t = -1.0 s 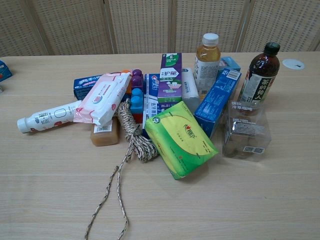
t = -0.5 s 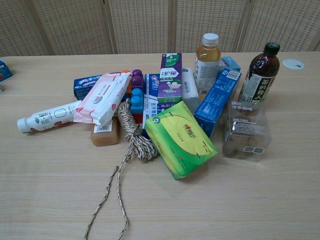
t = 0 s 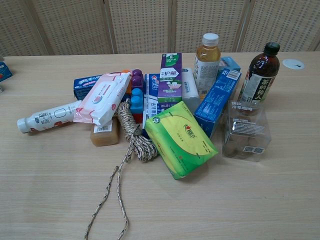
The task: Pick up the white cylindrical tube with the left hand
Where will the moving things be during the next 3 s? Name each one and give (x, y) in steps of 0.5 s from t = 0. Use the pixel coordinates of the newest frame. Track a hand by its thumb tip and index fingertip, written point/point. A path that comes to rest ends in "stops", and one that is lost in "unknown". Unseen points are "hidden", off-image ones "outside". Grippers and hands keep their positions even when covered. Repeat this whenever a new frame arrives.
white cylindrical bottle: (53, 117) (53, 117) (53, 117) (53, 118) (55, 115) (52, 90) (34, 27)
pink wet wipes pack: (102, 98) (102, 98) (102, 98) (103, 99) (103, 99) (106, 97) (91, 106)
left robot hand: outside (22, 134)/(41, 89) (30, 137)/(46, 97) (36, 139)/(48, 106) (35, 132)/(45, 108) (33, 106)/(37, 82) outside

